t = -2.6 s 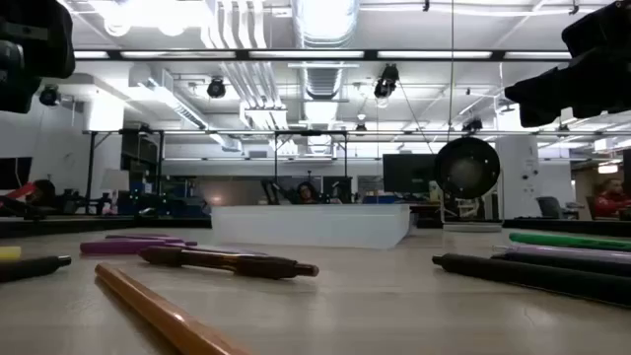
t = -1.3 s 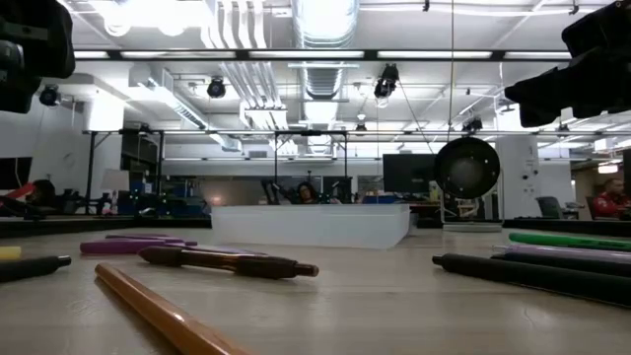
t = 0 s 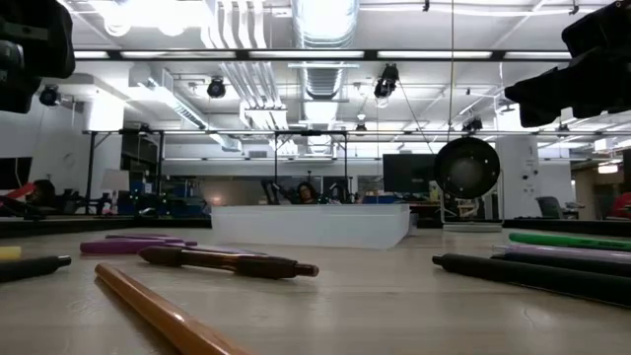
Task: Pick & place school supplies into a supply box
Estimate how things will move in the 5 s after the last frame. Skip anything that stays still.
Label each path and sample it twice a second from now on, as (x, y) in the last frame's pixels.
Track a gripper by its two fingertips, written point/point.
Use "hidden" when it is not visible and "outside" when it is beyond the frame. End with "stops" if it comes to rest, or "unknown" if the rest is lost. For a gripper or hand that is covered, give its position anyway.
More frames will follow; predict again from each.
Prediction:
robot's right gripper: (512, 91)/(505, 94) (511, 86)/(504, 91) (510, 46)/(503, 52) (515, 10)/(508, 15) outside outside outside outside (481, 50)/(485, 55) (516, 69)/(522, 72) (578, 84)/(584, 86)

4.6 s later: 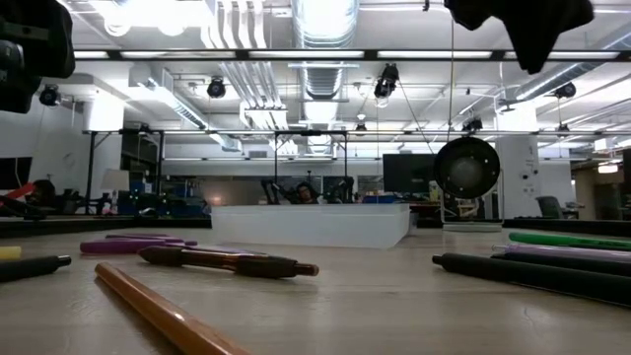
green pen: (578, 243) (578, 243) (578, 243) (578, 243) (578, 243) (578, 243) (578, 243) (578, 243) (578, 243) (574, 243) (545, 227)
robot's right gripper: (528, 70)/(534, 73) (580, 93)/(586, 94) (573, 106)/(578, 107) (545, 112)/(548, 113) (558, 131)/(561, 132) (589, 178)/(591, 177) (568, 203)/(574, 203) (572, 227)/(580, 226) (606, 271)/(608, 265) (590, 258)/(591, 256) (561, 247)/(561, 247)

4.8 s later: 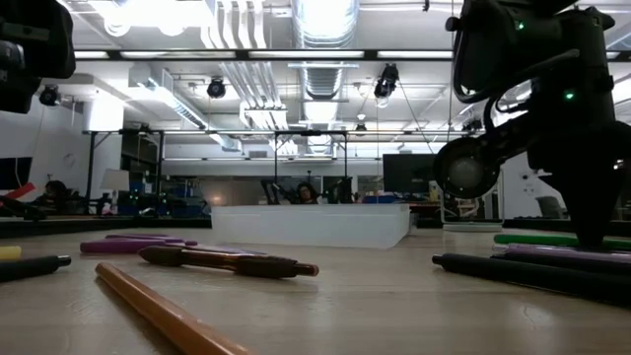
green pen: (569, 243) (510, 203) (427, 157) (370, 153) (322, 160) (315, 180) (296, 235) (306, 236) stops
robot's right gripper: (587, 255)/(587, 255) (511, 210)/(511, 209) (421, 160)/(422, 160) (377, 160)/(378, 160) (317, 170)/(317, 170) (324, 179)/(325, 178) (324, 179)/(326, 178) (336, 165)/(338, 164) (339, 134)/(342, 140) (365, 118)/(372, 126) (400, 114)/(415, 124)

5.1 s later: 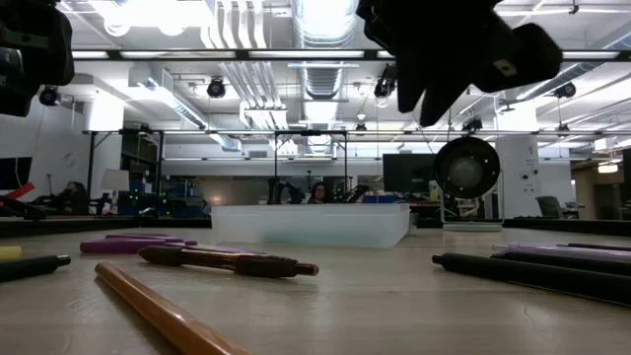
black pen: (550, 277) (550, 277) (550, 277) (550, 277) (550, 277) (550, 277) (547, 275) (543, 273) (475, 240) (377, 186) (327, 139)
robot's right gripper: (408, 114)/(423, 124) (450, 134)/(467, 142) (523, 157)/(540, 159) (515, 191)/(531, 192) (510, 245)/(523, 245) (515, 277)/(526, 276) (520, 294)/(529, 291) (527, 295)/(531, 293) (440, 246)/(441, 246) (339, 182)/(340, 181) (302, 119)/(303, 119)

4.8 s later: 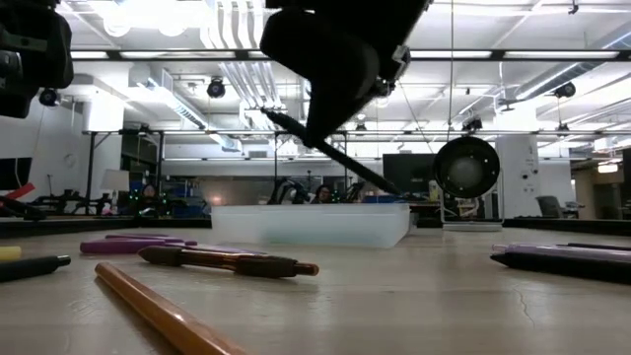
black pen: (331, 153) (320, 118) (318, 120) (323, 199) (325, 238) stops
robot's right gripper: (311, 144)/(312, 143) (304, 106)/(305, 106) (305, 111)/(307, 110) (301, 118)/(311, 109) (304, 156)/(311, 150) (379, 181)/(387, 184) (450, 168)/(461, 172) (514, 180)/(522, 181) (532, 196)/(540, 195) (546, 201)/(552, 199) (523, 200)/(530, 201)

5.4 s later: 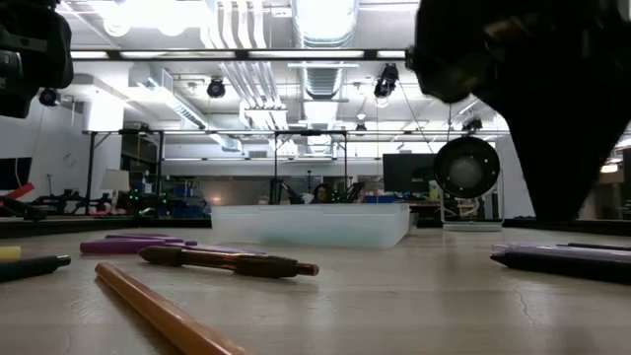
black pen: (595, 268) (595, 268) (601, 268) (607, 266) (598, 263) (571, 249) (470, 191) (370, 158) (354, 134) (339, 110) (330, 96)
robot's right gripper: (551, 221)/(559, 222) (590, 252)/(597, 251) (610, 276)/(615, 274) (628, 291)/outside (628, 291)/(629, 289) (549, 253)/(549, 253) (414, 182)/(415, 182) (342, 152)/(342, 152) (317, 109)/(317, 108) (318, 86)/(318, 85) (315, 92)/(316, 90)

